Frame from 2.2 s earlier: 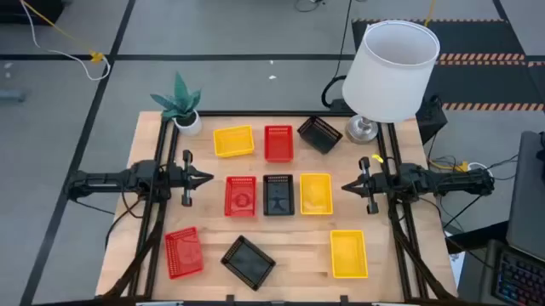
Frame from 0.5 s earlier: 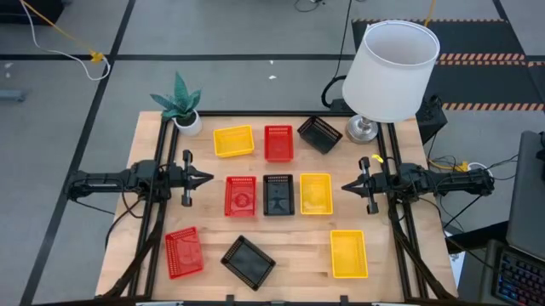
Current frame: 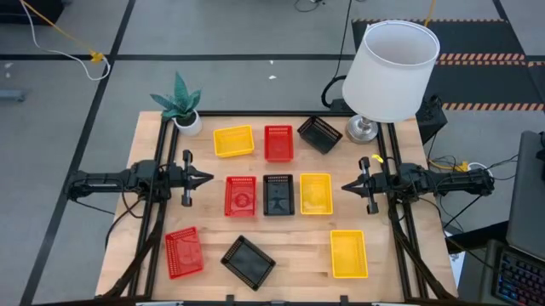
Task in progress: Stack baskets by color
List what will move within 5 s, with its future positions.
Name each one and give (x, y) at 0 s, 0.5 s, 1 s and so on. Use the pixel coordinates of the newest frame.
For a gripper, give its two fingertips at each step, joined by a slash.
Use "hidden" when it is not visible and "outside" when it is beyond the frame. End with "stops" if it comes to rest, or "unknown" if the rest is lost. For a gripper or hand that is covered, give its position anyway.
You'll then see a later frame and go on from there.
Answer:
robot's left gripper: (214, 177)/(214, 179) (214, 177)/(214, 179) (214, 177)/(214, 179) (214, 177)/(214, 178) (209, 174)/(209, 174) (196, 158)/(196, 158) (185, 142)/(185, 142) (198, 149)/(198, 150) (215, 169)/(215, 169) (221, 175)/(221, 175) (222, 178)/(222, 178)
robot's right gripper: (341, 190)/(341, 190) (340, 190)/(340, 190) (341, 190)/(341, 190) (341, 190)/(341, 190) (341, 189)/(341, 189) (341, 187)/(341, 187) (341, 188)/(341, 188) (345, 180)/(345, 180) (343, 168)/(343, 168) (339, 153)/(339, 153) (321, 161)/(321, 161)

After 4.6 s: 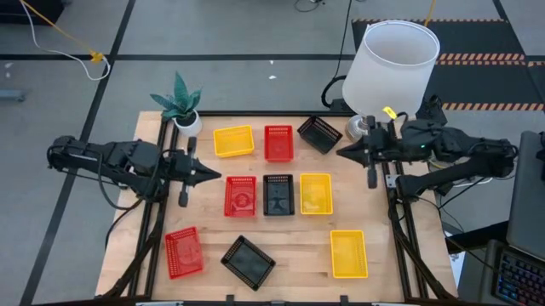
yellow plastic basket: (233, 141) (233, 141) (233, 141) (233, 141) (233, 141) (233, 141) (233, 141) (233, 141) (233, 141) (237, 143) (245, 152)
robot's left gripper: (222, 175)/(222, 176) (223, 181)/(223, 181) (233, 181)/(233, 181) (238, 172)/(238, 175) (235, 161)/(235, 164) (230, 149)/(232, 158) (227, 143)/(230, 153) (228, 142)/(231, 155) (231, 145)/(232, 155) (233, 152)/(233, 152) (234, 153)/(234, 154)
robot's right gripper: (336, 152)/(336, 152) (319, 163)/(319, 163) (318, 165)/(318, 165) (318, 166)/(318, 166) (313, 166)/(313, 166) (306, 168)/(306, 168) stops

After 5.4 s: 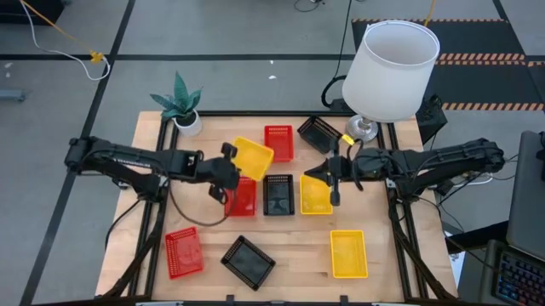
yellow plastic basket: (252, 158) (258, 170) (260, 177) (263, 182) (268, 184) (273, 185) (291, 188) (309, 191) (325, 192) (334, 189) (333, 187)
robot's left gripper: (241, 170)/(240, 171) (246, 181)/(246, 181) (246, 186)/(246, 187) (253, 191)/(253, 192) (253, 192)/(253, 193) (260, 186)/(259, 189) (263, 179)/(261, 193) (248, 168)/(249, 185) (243, 164)/(245, 181) stops
robot's right gripper: (304, 175)/(304, 175) (279, 198)/(279, 196) (270, 203)/(270, 195) (269, 207)/(267, 197) (274, 204)/(273, 198) (277, 205)/(277, 205) (283, 204)/(283, 204) (306, 211)/(306, 211) (322, 223)/(322, 223) (333, 216)/(333, 215) (333, 208)/(333, 208)

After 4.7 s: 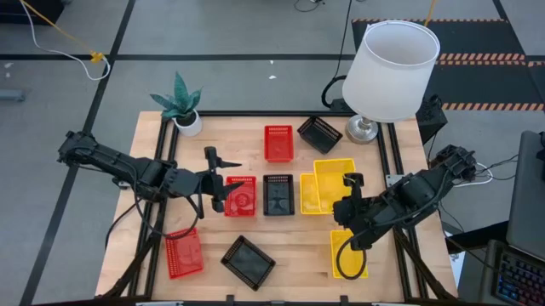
yellow plastic basket: (336, 185) (330, 187) (324, 190) (319, 191) stops
robot's right gripper: (334, 211)/(334, 211) (330, 206)/(330, 206) (317, 210)/(317, 209) (314, 213)/(314, 213) (311, 210)/(311, 210) (309, 211)/(309, 211) (309, 211)/(309, 211) (309, 211)/(309, 211) (310, 211)/(310, 210) stops

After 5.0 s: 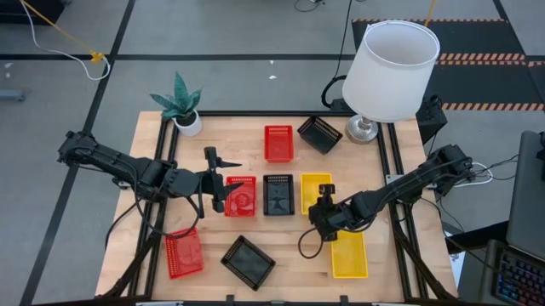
black plastic basket: (248, 263) (248, 263) (248, 263) (248, 263) (248, 263) (248, 263) (248, 263) (249, 269) (256, 258) (269, 224) (279, 204)
robot's left gripper: (242, 165)/(244, 182) (242, 165)/(244, 182) (242, 165)/(244, 182) (240, 176)/(241, 193) (240, 236)/(237, 254) (241, 274)/(234, 291) (238, 271)/(234, 280) (237, 277)/(237, 278) (241, 270)/(241, 270) (255, 226)/(255, 226) (267, 204)/(266, 204)
robot's right gripper: (311, 214)/(311, 207) (314, 198)/(315, 190) (315, 171)/(318, 163) (315, 170)/(317, 162) (313, 177)/(314, 169) (311, 180)/(313, 172) (311, 180)/(313, 172) (310, 180)/(311, 172) (310, 186)/(310, 178) (312, 209)/(311, 199) (305, 231)/(303, 222)

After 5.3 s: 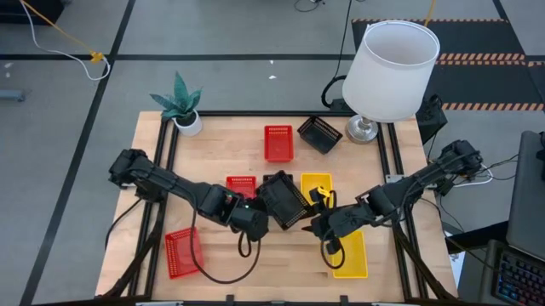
black plastic basket: (284, 201) (283, 201) (284, 199) (284, 195) (284, 192) (283, 189) (276, 194) (277, 197) (277, 196) stops
robot's left gripper: (269, 207)/(269, 207) (269, 207)/(268, 207) (269, 207)/(268, 208) (272, 189)/(268, 200) (248, 184)/(249, 199) (232, 167)/(235, 178) (231, 160)/(234, 171) (221, 155)/(225, 165) (225, 164)/(227, 174) stops
robot's right gripper: (301, 227)/(298, 219) (295, 222)/(293, 214) (295, 220)/(294, 219) (292, 216)/(292, 215) (288, 206)/(288, 205) (285, 207)/(285, 207) (274, 214)/(274, 213) (278, 218)/(278, 218) (278, 214)/(278, 214) (277, 211)/(277, 210) (278, 209)/(278, 208)

